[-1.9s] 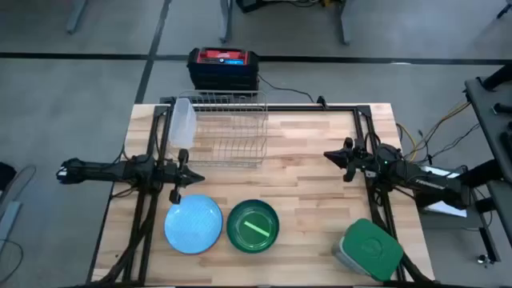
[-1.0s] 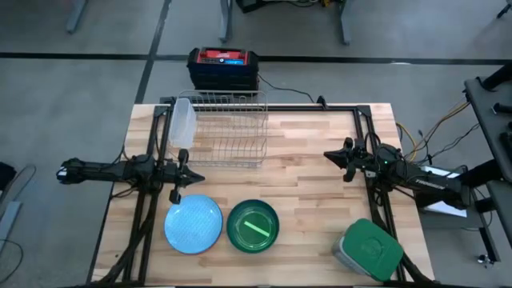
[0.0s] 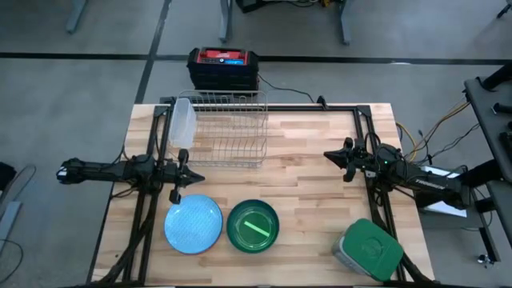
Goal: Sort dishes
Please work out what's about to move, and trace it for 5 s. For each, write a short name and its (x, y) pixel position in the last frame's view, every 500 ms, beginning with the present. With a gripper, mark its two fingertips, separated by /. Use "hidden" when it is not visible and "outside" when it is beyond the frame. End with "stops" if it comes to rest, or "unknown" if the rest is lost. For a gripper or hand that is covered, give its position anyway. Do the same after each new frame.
robot's left gripper: (204, 180)/(204, 180) (204, 180)/(204, 180) (204, 179)/(204, 179) (191, 166)/(191, 166) (183, 160)/(183, 160) (182, 157)/(182, 157) (199, 167)/(199, 167) (196, 185)/(196, 185) (184, 208)/(184, 208) (178, 205)/(178, 205) (175, 201)/(175, 201)
robot's right gripper: (323, 153)/(323, 153) (323, 153)/(323, 153) (323, 153)/(323, 153) (328, 146)/(328, 146) (330, 137)/(330, 137) (321, 131)/(321, 131) (317, 126)/(317, 126) (313, 127)/(313, 127) (322, 130)/(322, 130) (331, 132)/(331, 132) (330, 132)/(330, 132)

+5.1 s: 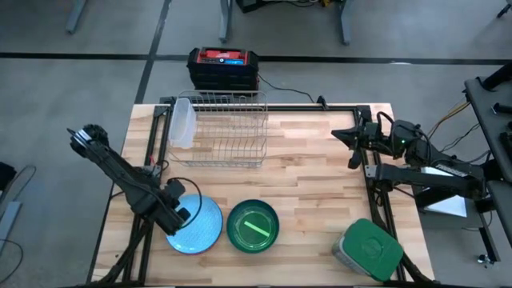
robot's left gripper: (174, 201)/(174, 202) (169, 201)/(175, 205) (169, 196)/(176, 201) (174, 200)/(181, 205) (176, 201)/(182, 206) (178, 198)/(184, 203) (173, 195)/(178, 199) (171, 198)/(175, 200) (169, 195)/(176, 200) (170, 196)/(177, 200) (184, 204)/(190, 209)

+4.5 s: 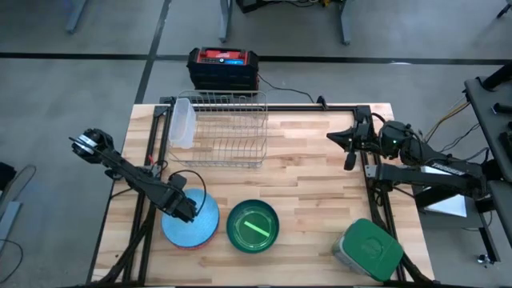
robot's left gripper: (170, 196)/(177, 200) (184, 204)/(190, 209) (184, 200)/(189, 204) (185, 202)/(185, 202) (180, 206)/(182, 207) (168, 201)/(175, 205) (170, 202)/(178, 207) (173, 203)/(177, 206) (175, 204)/(176, 205) (181, 208)/(181, 208) (206, 226)/(206, 227)

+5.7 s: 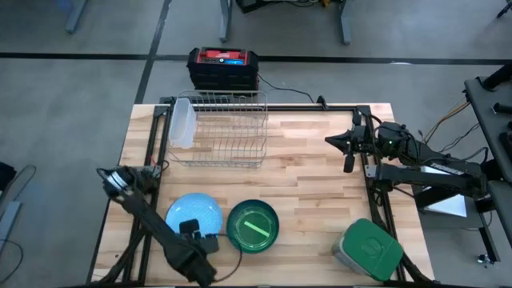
robot's left gripper: (197, 244)/(198, 254) (194, 244)/(196, 253) (200, 249)/(200, 250) (208, 245)/(208, 245) (208, 245)/(208, 245) (210, 242)/(210, 242) (211, 241)/(211, 241) (202, 236)/(202, 236) (197, 243)/(200, 249) (196, 241)/(199, 248) (205, 250)/(205, 251)
robot's right gripper: (324, 139)/(324, 139) (324, 140)/(324, 140) (323, 141)/(323, 141) (323, 142)/(323, 142) (318, 165)/(318, 165) (286, 181)/(286, 181) (260, 195)/(260, 195) (260, 199)/(258, 196) stops

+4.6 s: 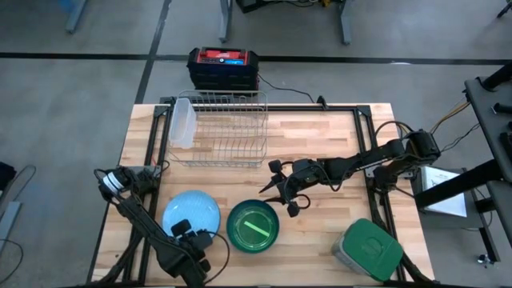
robot's left gripper: (198, 242)/(200, 248) (206, 251)/(206, 251) (210, 245)/(210, 245) (203, 252)/(205, 256) (198, 244)/(202, 253) (199, 246)/(201, 251) (204, 254)/(204, 254) (205, 246)/(205, 246) (202, 245)/(205, 253) (201, 241)/(204, 250) (208, 251)/(208, 251)
robot's right gripper: (262, 202)/(259, 194) (262, 203)/(259, 197) (253, 214)/(250, 209) (245, 219)/(241, 212) (246, 220)/(241, 212) (246, 220)/(241, 212) (246, 221)/(242, 213) (245, 230)/(239, 221) stops

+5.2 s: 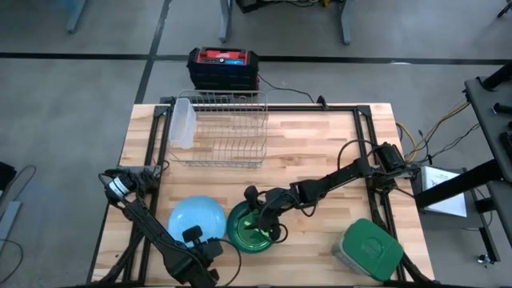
robot's left gripper: (209, 254)/(209, 254) (211, 251)/(212, 251) (209, 241)/(209, 241) (216, 226)/(216, 226) (199, 231)/(199, 231) (201, 233)/(202, 235) (206, 233)/(210, 241) (209, 247)/(214, 256) (210, 248)/(215, 256) (201, 245)/(206, 253) (202, 242)/(207, 250)
robot's right gripper: (244, 228)/(239, 219) (242, 234)/(236, 226) (238, 228)/(230, 219) (234, 209)/(233, 209) (232, 202)/(232, 202) (243, 213)/(243, 213) (252, 209)/(245, 201) (253, 204)/(245, 193) stops

